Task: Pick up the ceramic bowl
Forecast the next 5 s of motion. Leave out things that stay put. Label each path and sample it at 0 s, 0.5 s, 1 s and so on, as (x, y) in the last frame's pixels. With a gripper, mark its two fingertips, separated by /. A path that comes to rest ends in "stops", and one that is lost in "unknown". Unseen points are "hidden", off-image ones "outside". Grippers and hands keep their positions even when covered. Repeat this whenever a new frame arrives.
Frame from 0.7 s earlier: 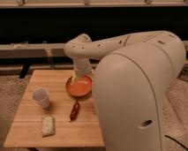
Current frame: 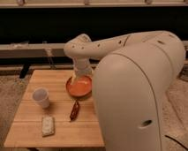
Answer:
robot's right gripper: (74, 84)/(93, 78) (74, 84)/(94, 78) (74, 84)/(94, 78) (76, 83)/(95, 78) (77, 83)/(96, 78) (79, 82)/(97, 78) (81, 82)/(99, 80) (82, 83)/(100, 81) (84, 83)/(102, 82) (85, 83)/(102, 83) (85, 84)/(102, 84)

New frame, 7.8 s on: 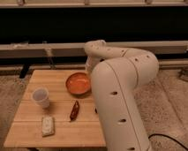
robot's right gripper: (88, 78)/(90, 78) (85, 78)/(94, 78) (81, 80)/(97, 79) (81, 82)/(97, 81) (83, 84)/(99, 85) (85, 85)/(96, 85) (88, 84)/(91, 84) (88, 80)/(90, 80) (88, 78)/(89, 78) (88, 77)/(89, 77) (88, 76)/(89, 76)

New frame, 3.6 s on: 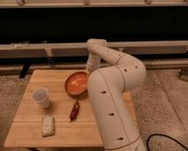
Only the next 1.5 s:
robot's right gripper: (88, 80)/(90, 80) (88, 78)/(89, 78) (88, 77)/(89, 77) (87, 76)/(89, 76)

